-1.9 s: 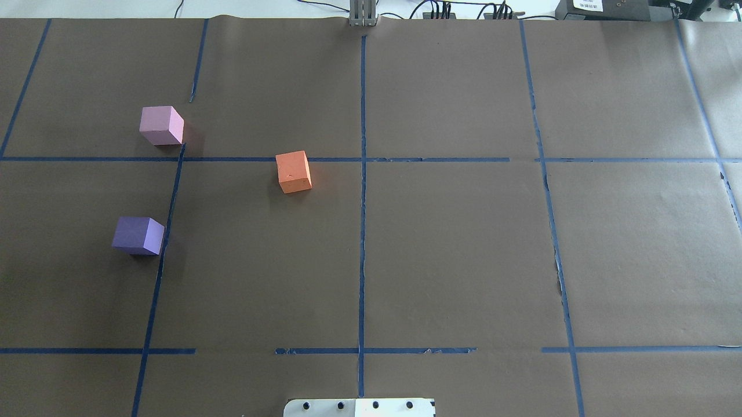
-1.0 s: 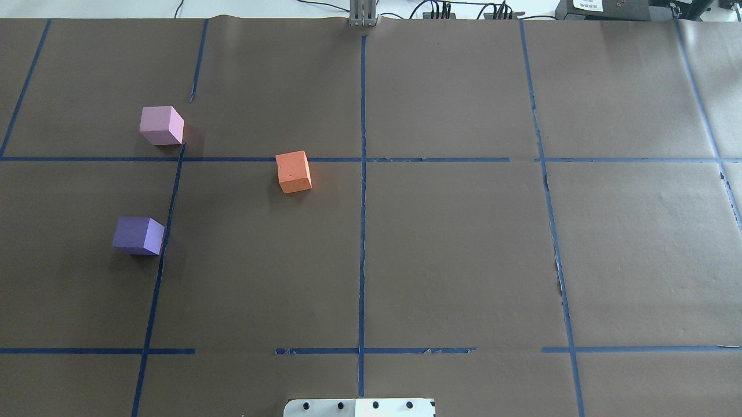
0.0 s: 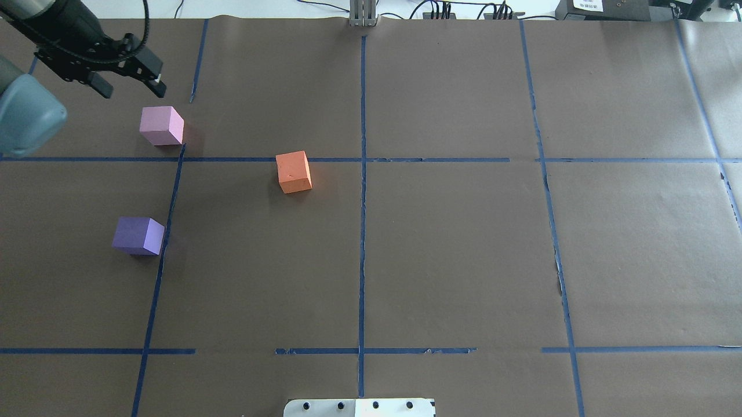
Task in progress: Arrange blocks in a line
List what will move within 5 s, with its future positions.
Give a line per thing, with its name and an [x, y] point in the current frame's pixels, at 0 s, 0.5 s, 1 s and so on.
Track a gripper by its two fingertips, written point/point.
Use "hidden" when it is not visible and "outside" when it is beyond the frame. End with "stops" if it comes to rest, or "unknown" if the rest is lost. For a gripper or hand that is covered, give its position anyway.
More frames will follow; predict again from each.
orange block: [293, 171] [293, 171] [293, 171] [293, 171] [293, 171] [293, 171] [293, 171] [293, 171] [293, 171] [291, 157] [246, 161]
robot's left gripper: [111, 93]/[160, 94] [211, 134]/[262, 133] [254, 173]/[302, 167] [275, 184]/[320, 178] [274, 169]/[317, 164] [266, 156]/[308, 151] [270, 163]/[312, 159] [276, 176]/[317, 172] [277, 177]/[314, 174] [281, 163]/[305, 160] [242, 158]/[268, 157]

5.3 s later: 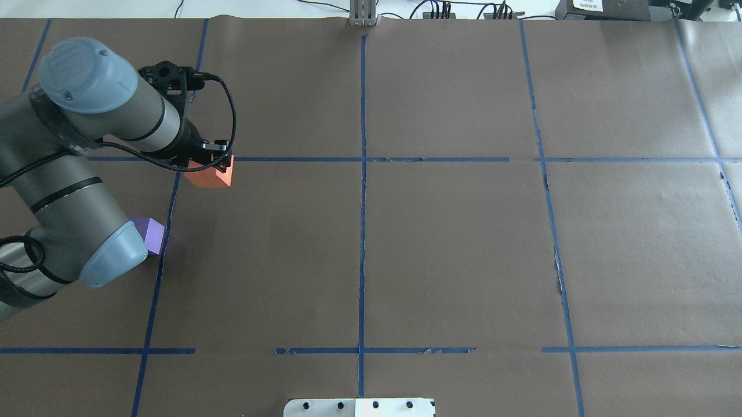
orange block: [210, 167] [192, 167] [168, 154] [153, 155] [148, 161] [143, 166] [146, 172] [148, 179] [151, 184] stops
robot's left gripper: [199, 168]/[224, 168] [179, 170]/[203, 171] [156, 156]/[180, 159] [142, 157]/[165, 160] [134, 162]/[158, 164] [131, 168]/[155, 170] [135, 176]/[158, 179] [130, 177]/[163, 181] [125, 174]/[167, 178] [85, 129]/[130, 135] outside/[33, 103]

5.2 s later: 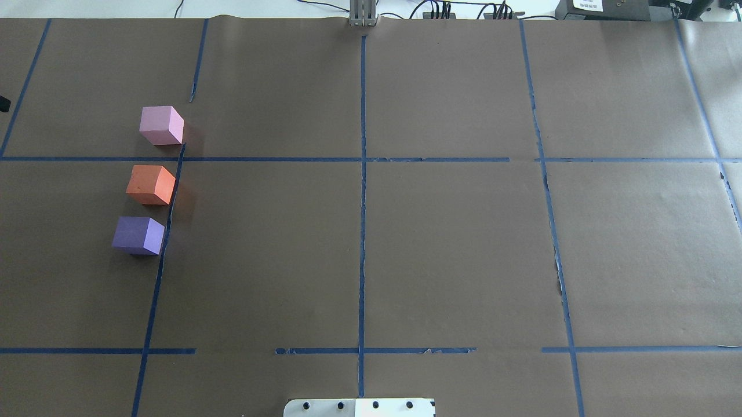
robot's left gripper: outside/[5, 107] outside outside outside outside outside outside outside outside stops

